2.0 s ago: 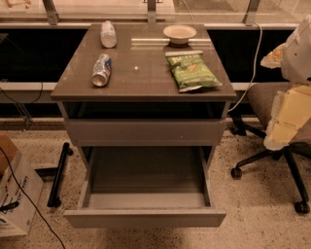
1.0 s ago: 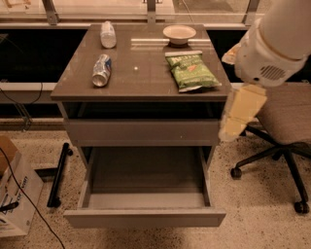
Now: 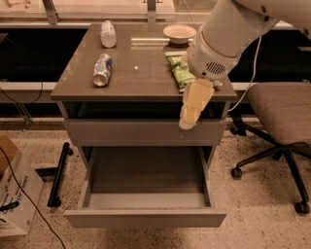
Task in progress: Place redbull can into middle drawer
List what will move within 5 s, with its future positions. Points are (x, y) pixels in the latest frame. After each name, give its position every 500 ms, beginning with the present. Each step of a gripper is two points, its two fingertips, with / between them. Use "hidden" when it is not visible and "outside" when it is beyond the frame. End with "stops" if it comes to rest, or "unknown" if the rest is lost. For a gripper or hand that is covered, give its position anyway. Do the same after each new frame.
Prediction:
robot gripper with yellow fingers: (185, 126)/(182, 59) (183, 127)/(182, 59) (161, 121)/(169, 56) (140, 111)/(155, 52) (127, 101)/(147, 49) (123, 100)/(144, 49) (110, 97)/(134, 51) (101, 95)/(124, 53) (91, 93)/(115, 56) (86, 90)/(109, 56) (83, 89)/(106, 56)

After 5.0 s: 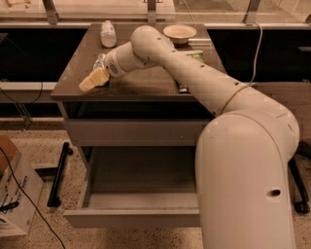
silver and blue Red Bull can: (101, 70) (96, 68) (91, 65) (91, 63) (93, 67) (96, 77) (99, 89) (116, 93) (125, 110) (130, 130) (135, 143)
robot gripper with yellow fingers: (83, 89)/(106, 56) (84, 84)/(102, 59) (88, 76)/(98, 62) (90, 70)/(98, 57) (95, 75)/(101, 61) (100, 86)/(106, 71) (105, 100)/(110, 82) (123, 106)/(127, 85) (132, 119)/(135, 101) (136, 135)/(138, 120) (140, 146)/(143, 134)

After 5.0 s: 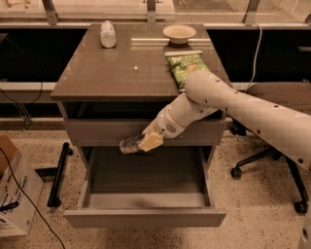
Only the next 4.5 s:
silver and blue Red Bull can: (135, 143) (139, 148) (139, 151) (144, 162) (152, 171) (158, 180) (161, 187) (160, 187) (157, 191) (167, 197)
robot gripper with yellow fingers: (140, 146)/(143, 134) (144, 151)/(147, 140) (144, 154)/(147, 143) (149, 165)/(152, 154) (155, 175)/(158, 165) (160, 184)/(164, 174) (163, 190)/(167, 181) (163, 191)/(166, 182) (160, 194)/(165, 183) (156, 199)/(167, 180)

